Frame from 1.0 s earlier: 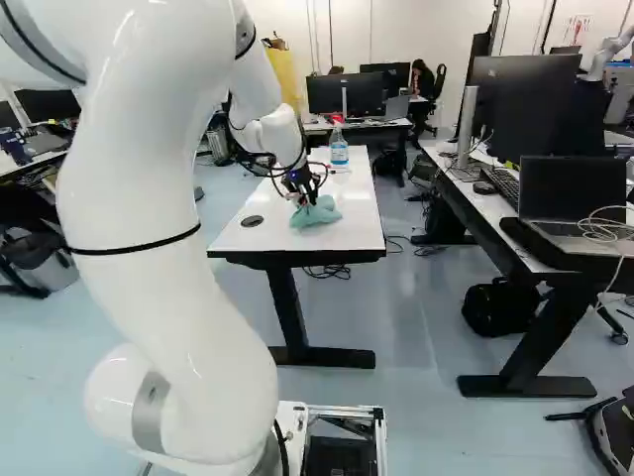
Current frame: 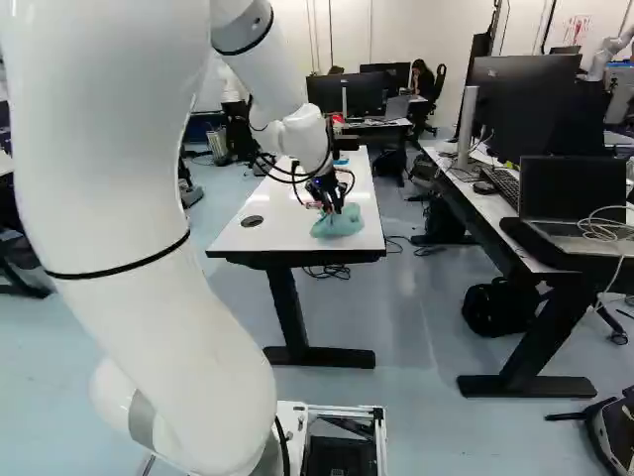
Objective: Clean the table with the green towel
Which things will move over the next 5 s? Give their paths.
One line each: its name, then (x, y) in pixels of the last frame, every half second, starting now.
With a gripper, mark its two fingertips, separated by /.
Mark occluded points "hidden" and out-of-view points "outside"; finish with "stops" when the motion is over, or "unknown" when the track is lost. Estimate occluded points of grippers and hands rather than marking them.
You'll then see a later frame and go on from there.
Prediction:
green towel: (338, 221) (350, 226) stops
robot's right gripper: (336, 216)/(342, 216) (349, 220)/(355, 221) (345, 219)/(362, 222) (333, 212)/(373, 218) (320, 205)/(360, 209) (306, 204)/(344, 206) (301, 204)/(339, 205) (300, 205)/(338, 207) (296, 208)/(335, 209) (291, 212)/(330, 213) (284, 217)/(324, 218)

